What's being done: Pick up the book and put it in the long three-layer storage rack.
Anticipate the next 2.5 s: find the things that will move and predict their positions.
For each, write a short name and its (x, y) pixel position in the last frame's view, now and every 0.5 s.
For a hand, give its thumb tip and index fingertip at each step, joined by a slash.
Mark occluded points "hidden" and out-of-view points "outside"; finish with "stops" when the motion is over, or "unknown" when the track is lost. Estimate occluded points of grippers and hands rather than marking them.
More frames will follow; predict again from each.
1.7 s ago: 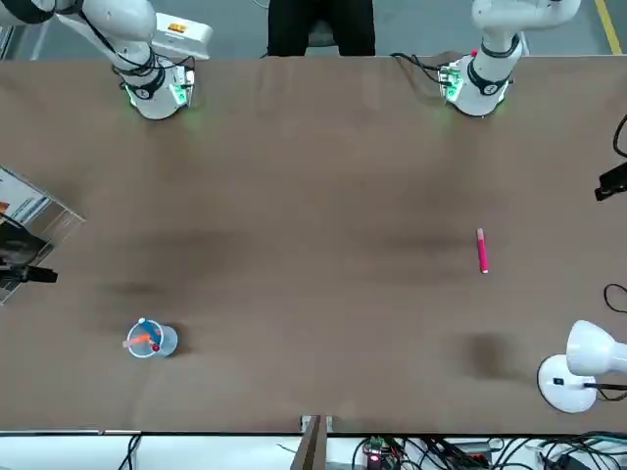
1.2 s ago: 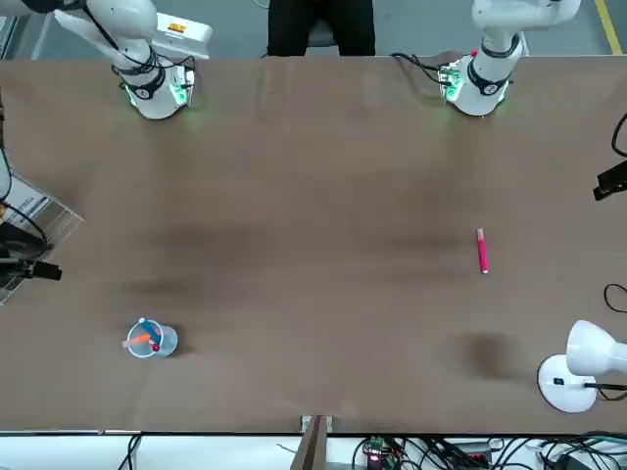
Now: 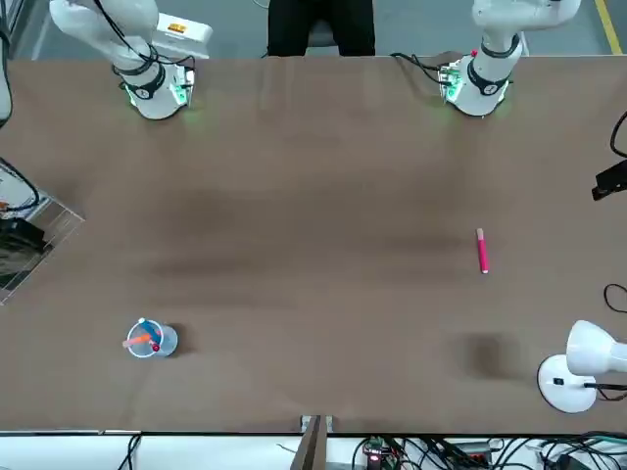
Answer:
hand on the left: outside outside outside (308, 9)/(286, 9) (309, 16)/(288, 18) (309, 18)/(290, 22)

